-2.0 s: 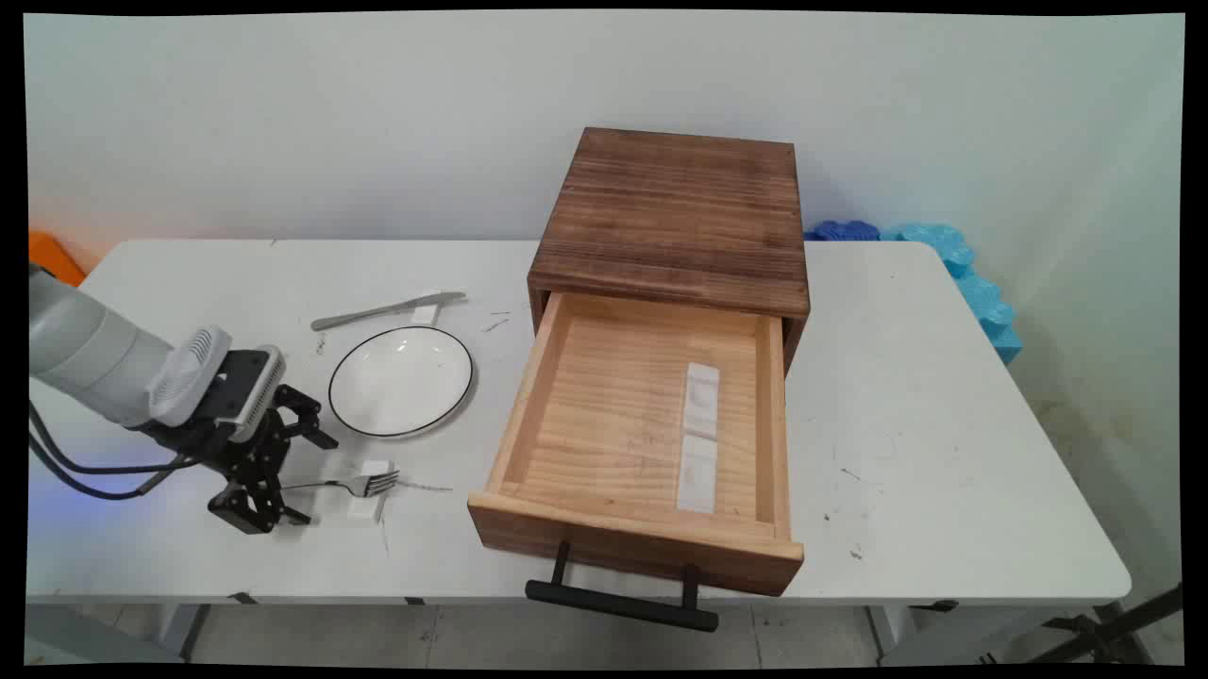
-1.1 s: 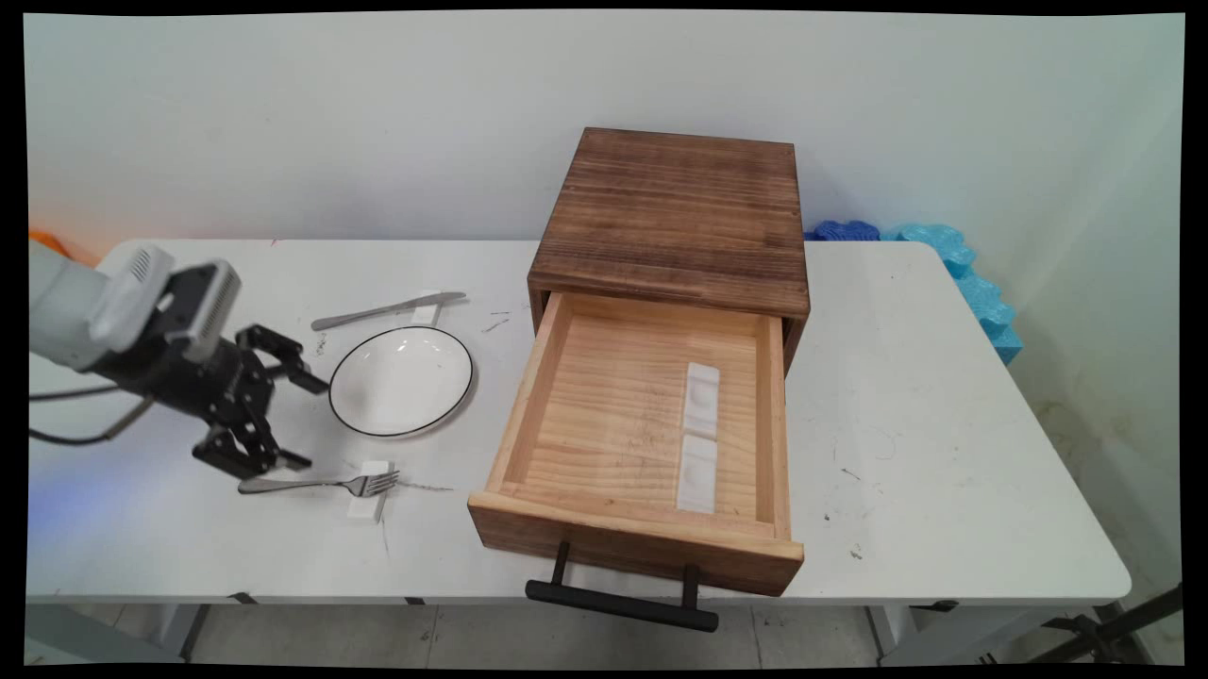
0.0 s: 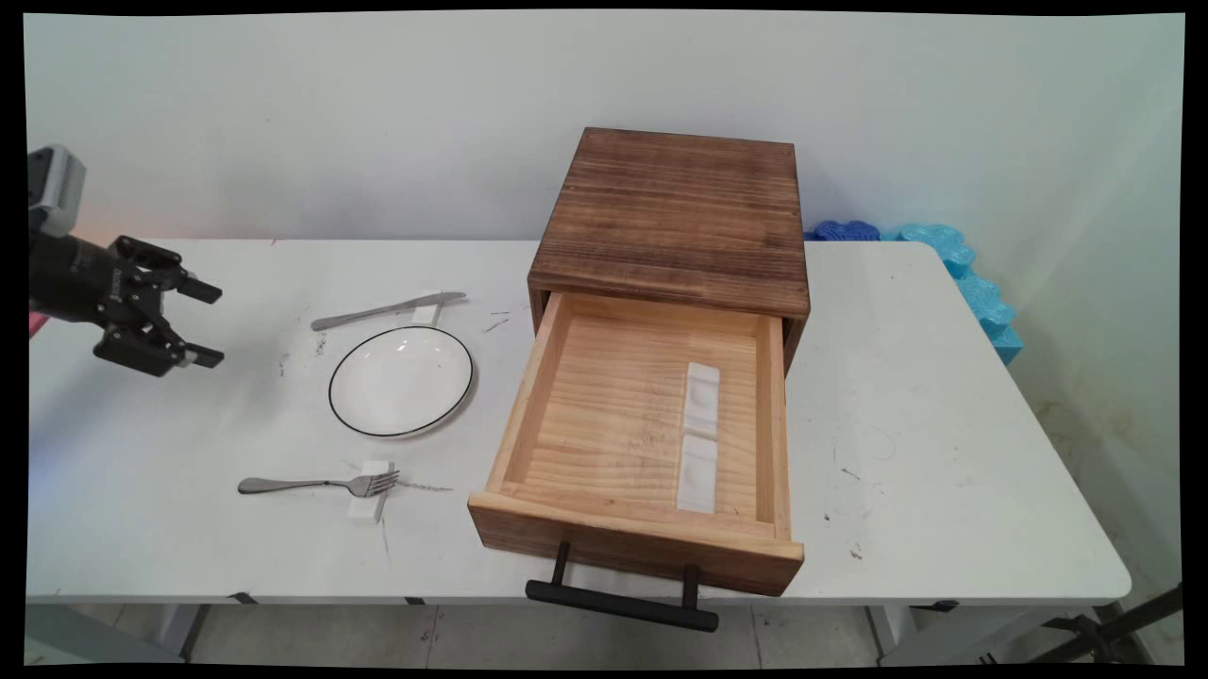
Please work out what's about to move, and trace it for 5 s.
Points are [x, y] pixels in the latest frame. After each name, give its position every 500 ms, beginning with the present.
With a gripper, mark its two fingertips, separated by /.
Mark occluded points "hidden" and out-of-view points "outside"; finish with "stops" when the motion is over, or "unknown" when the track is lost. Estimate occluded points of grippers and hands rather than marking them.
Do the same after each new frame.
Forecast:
black robot gripper: [221, 294]/[223, 358] [211, 284]/[215, 347] [209, 279]/[213, 341] [237, 259]/[243, 321] [281, 245]/[287, 304] [322, 255]/[319, 310] [350, 261]/[342, 313] [371, 265]/[362, 316] [379, 270]/[372, 319] [384, 278]/[379, 320] [385, 299]/[383, 317]

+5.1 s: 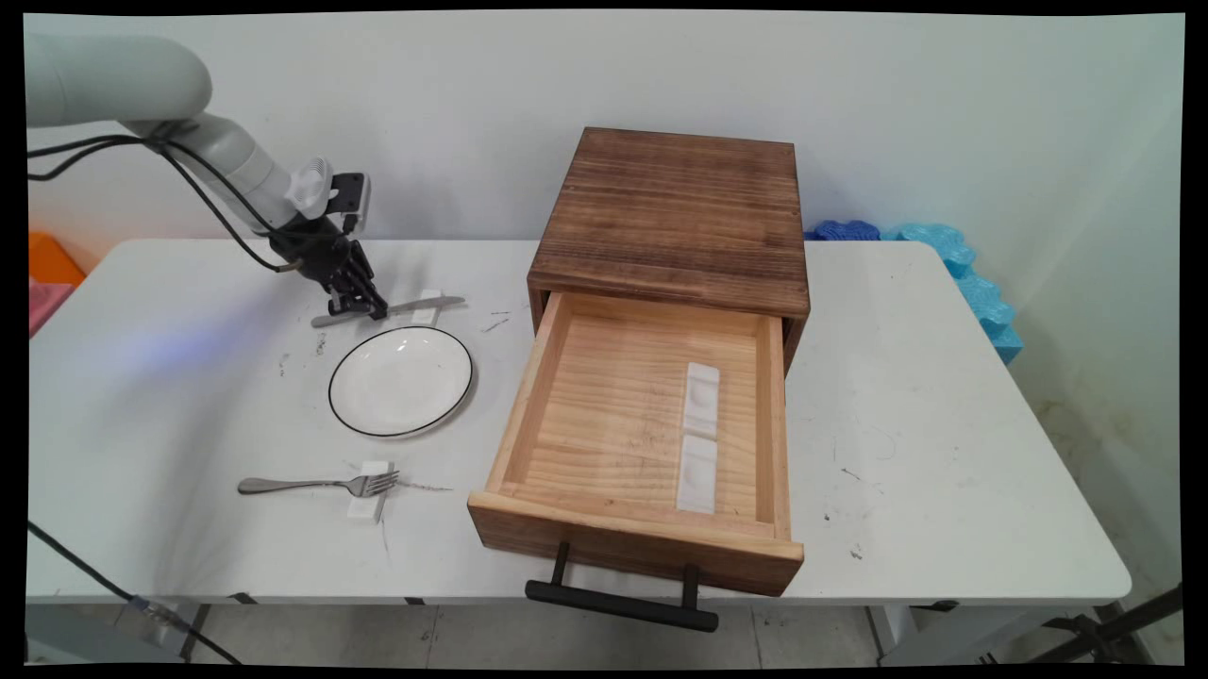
silver table knife: [389, 309] [389, 308] [385, 295] [381, 281] [382, 270] [398, 265] [414, 259] [451, 263] [525, 280] [595, 301] [640, 320]
black robot gripper: [385, 306]/[383, 315] [385, 304]/[383, 313] [381, 291]/[379, 301] [377, 278]/[374, 288] [378, 266]/[374, 278] [394, 260]/[390, 272] [410, 254]/[407, 267] [446, 257]/[442, 272] [518, 275]/[513, 289] [587, 296]/[583, 309] [632, 313]/[628, 326]

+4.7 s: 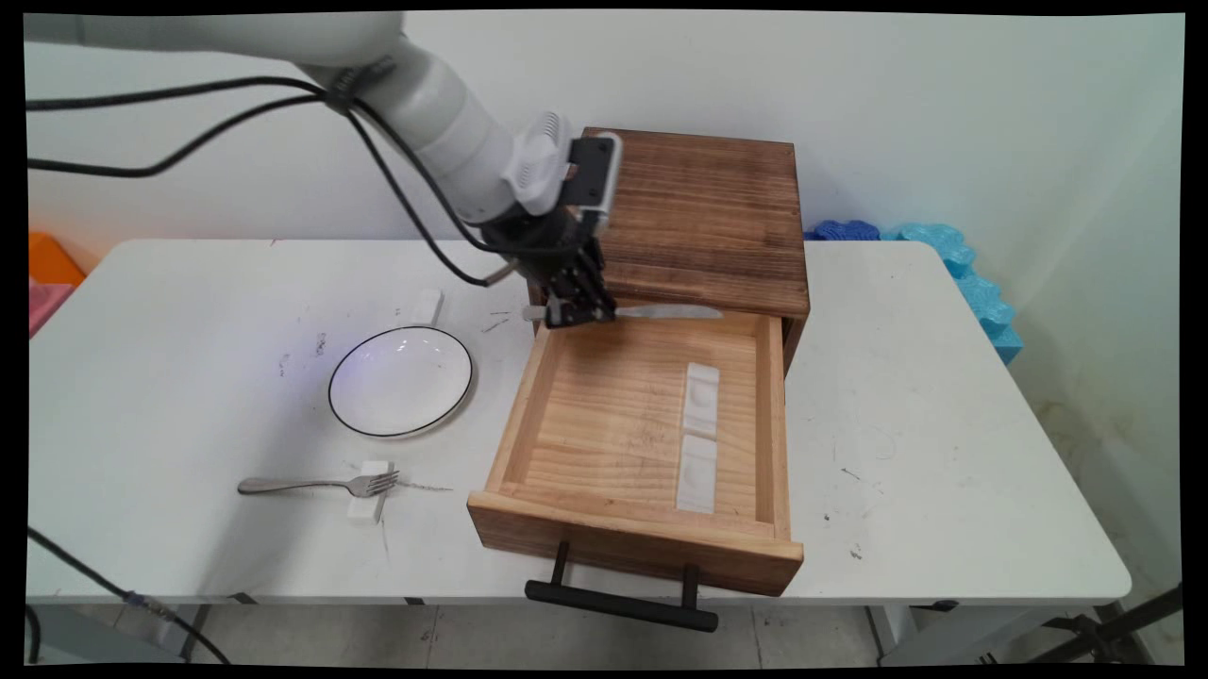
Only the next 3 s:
silver table knife: [623, 311] [654, 327] [665, 344] [656, 363] [651, 375] [653, 383] [651, 390]
black robot gripper: [615, 306]/[611, 319] [647, 320]/[643, 333] [658, 337]/[654, 350] [650, 355]/[646, 368] [646, 367]/[642, 380] [648, 373]/[643, 392] [651, 364]/[642, 409]

